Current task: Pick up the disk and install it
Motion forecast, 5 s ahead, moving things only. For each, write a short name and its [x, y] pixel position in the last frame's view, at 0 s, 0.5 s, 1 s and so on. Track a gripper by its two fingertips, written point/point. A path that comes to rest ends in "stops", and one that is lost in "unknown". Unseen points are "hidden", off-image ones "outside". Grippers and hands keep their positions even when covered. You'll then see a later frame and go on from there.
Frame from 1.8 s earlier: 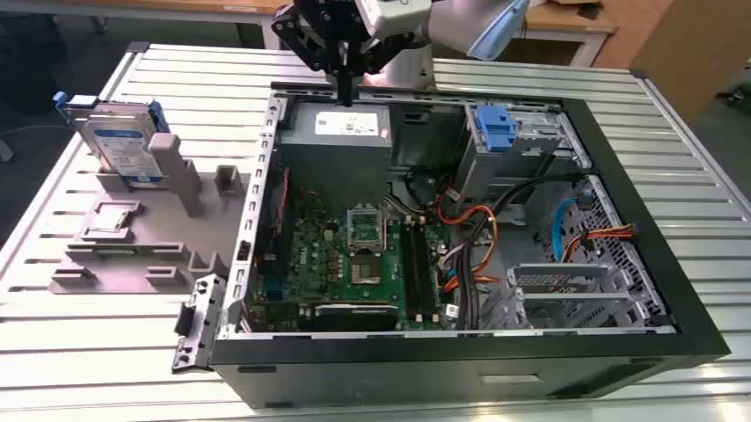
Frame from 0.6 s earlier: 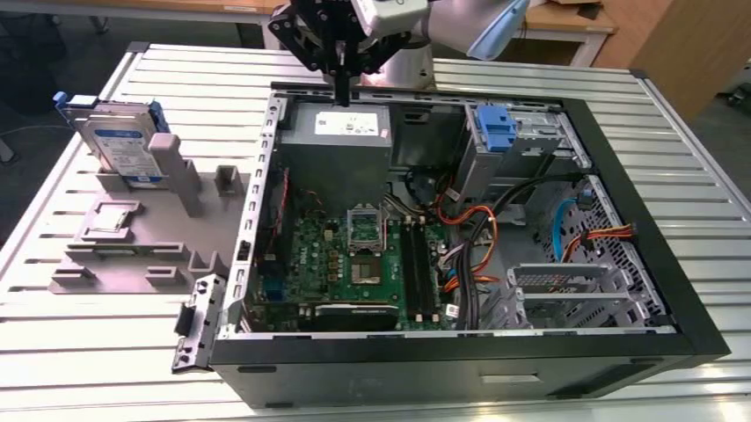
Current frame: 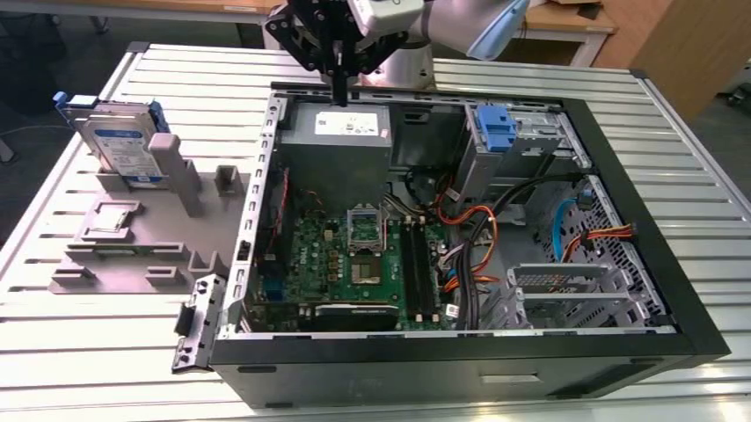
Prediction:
black two-finger gripper: [337, 104]/[344, 104] [335, 104]/[342, 104] [334, 105]/[341, 105] [332, 105]/[339, 105] [330, 106]/[337, 106] [327, 107]/[334, 107] [327, 107]/[334, 107] [323, 108]/[330, 108] [320, 108]/[327, 108] [317, 109]/[324, 109] [313, 110]/[320, 110]

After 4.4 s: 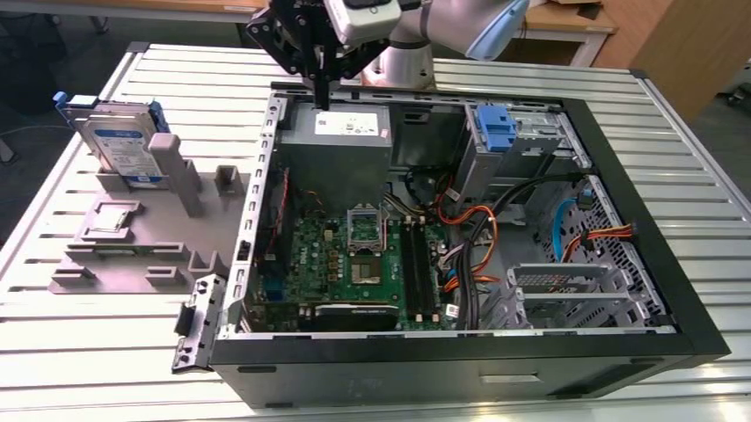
black two-finger gripper: [318, 109]/[325, 109] [313, 110]/[320, 110] [309, 111]/[316, 111] [304, 112]/[311, 112] [301, 113]/[308, 113] [299, 113]/[306, 113] [298, 114]/[305, 114] stops

